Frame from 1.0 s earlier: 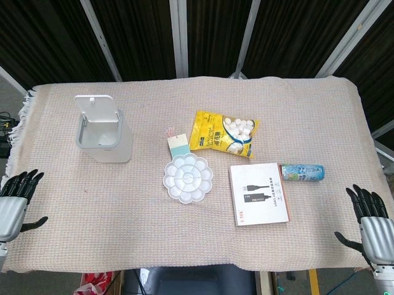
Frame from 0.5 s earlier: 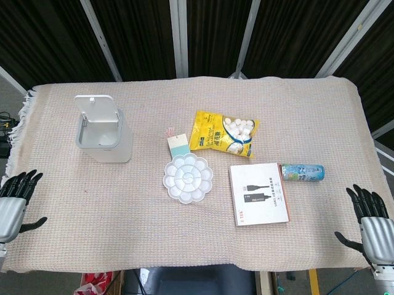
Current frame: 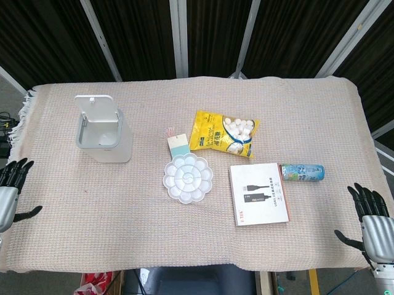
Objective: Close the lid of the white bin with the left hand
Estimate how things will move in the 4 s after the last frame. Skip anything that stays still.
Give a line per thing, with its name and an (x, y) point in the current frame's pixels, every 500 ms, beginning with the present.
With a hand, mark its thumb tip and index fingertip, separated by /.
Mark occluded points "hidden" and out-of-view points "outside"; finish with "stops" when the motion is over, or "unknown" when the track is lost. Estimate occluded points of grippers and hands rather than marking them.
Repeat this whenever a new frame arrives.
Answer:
white bin lid: (97, 108) (97, 108) (97, 108) (98, 108) (98, 110) (98, 115) (99, 122) (100, 127) (100, 128)
left robot hand: (42, 207)/(33, 162) (34, 139)/(35, 106) (60, 110)/(62, 83) (78, 101)/(83, 82) (82, 106)/(90, 96) (82, 116)/(92, 111) (85, 129)/(95, 125) (89, 138)/(98, 134) (90, 141)/(98, 137)

